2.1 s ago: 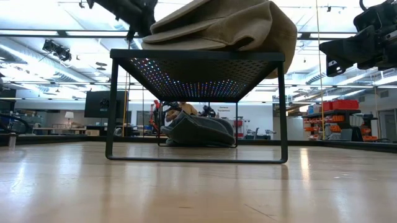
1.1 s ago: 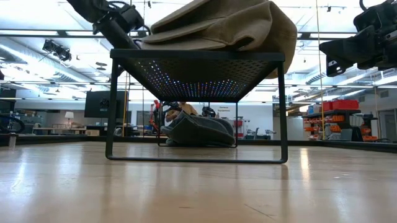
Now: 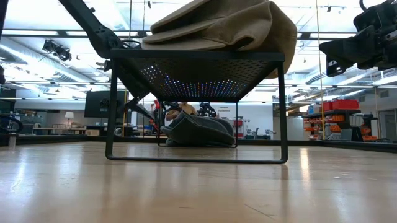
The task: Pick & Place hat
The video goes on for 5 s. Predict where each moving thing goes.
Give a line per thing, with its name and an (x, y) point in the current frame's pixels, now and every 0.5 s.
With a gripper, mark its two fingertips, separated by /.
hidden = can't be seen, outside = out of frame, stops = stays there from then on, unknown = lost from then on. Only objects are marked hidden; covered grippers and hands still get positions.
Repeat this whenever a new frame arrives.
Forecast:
dark gray baseball cap: (198, 128) (198, 128) (198, 128) (198, 128) (198, 128) (198, 126) (199, 120) (200, 111) (200, 97) (202, 82) (203, 79)
robot's left gripper: (156, 120)/(167, 111) (156, 130)/(168, 122) (158, 135)/(169, 127) (162, 133)/(167, 129) (165, 131)/(165, 131) (170, 123)/(170, 122) (180, 98)/(180, 98) (191, 78)/(191, 78) (198, 55)/(198, 55) (206, 33)/(206, 33) (208, 25)/(208, 25)

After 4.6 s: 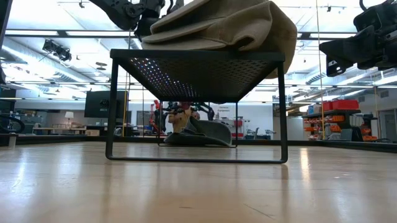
robot's left gripper: (207, 31)/(207, 31) (208, 26)/(208, 26) (207, 27)/(207, 27) (202, 17)/(202, 17) (196, 13)/(196, 13) (194, 17)/(194, 17) (193, 25)/(192, 25) (184, 35)/(184, 34) (178, 38)/(178, 38) (180, 44)/(177, 39) (183, 52)/(175, 37)

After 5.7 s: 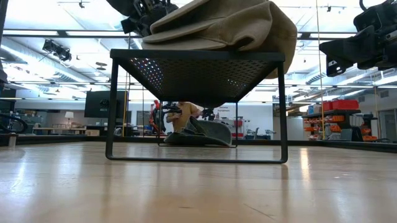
robot's left gripper: (185, 45)/(178, 30) (180, 40)/(175, 28) (169, 53)/(171, 47) (164, 64)/(168, 58) (157, 90)/(165, 84) (151, 106)/(160, 101) (155, 116)/(164, 110) (159, 132)/(168, 126) (163, 133)/(172, 127) (166, 137)/(175, 131) (166, 136)/(175, 131)

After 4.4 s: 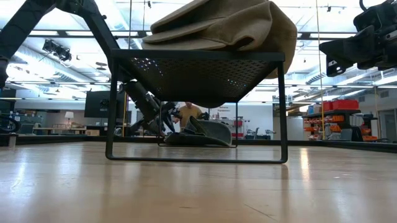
dark gray baseball cap: (198, 133) (198, 133) (198, 133) (198, 133) (198, 133) (198, 133) (198, 133) (196, 126) (196, 119) (193, 103) hidden
robot's left gripper: (166, 137)/(175, 131) (166, 136)/(175, 131) (167, 134)/(176, 128) (163, 132)/(172, 127) (163, 142)/(173, 137) (168, 139)/(172, 137) (169, 139)/(169, 139) (173, 116)/(173, 116) (177, 97)/(177, 97) (188, 68)/(188, 68) (197, 46)/(197, 46)

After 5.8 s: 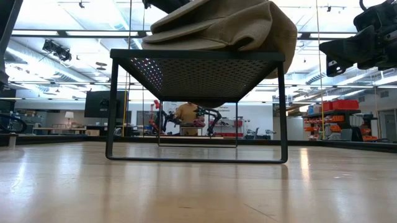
robot's left gripper: (214, 26)/(214, 26) (211, 19)/(211, 19) (204, 26)/(204, 26) (197, 23)/(197, 23) (185, 27)/(184, 27) (175, 31)/(175, 30) (176, 28)/(175, 28) (176, 32)/(173, 25) (177, 34)/(172, 25) (176, 39)/(172, 31) (164, 41)/(161, 32)

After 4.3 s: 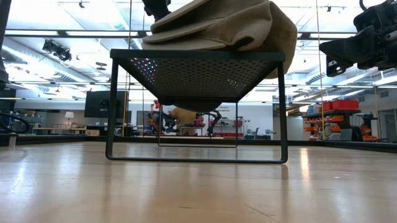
robot's left gripper: (176, 36)/(172, 28) (173, 41)/(170, 32) (152, 43)/(151, 36) (150, 47)/(152, 45) (165, 56)/(165, 56) (177, 73)/(177, 73) (185, 83)/(185, 83) (190, 84)/(190, 84) (192, 89)/(192, 89) (193, 93)/(193, 93) (197, 85)/(197, 85)

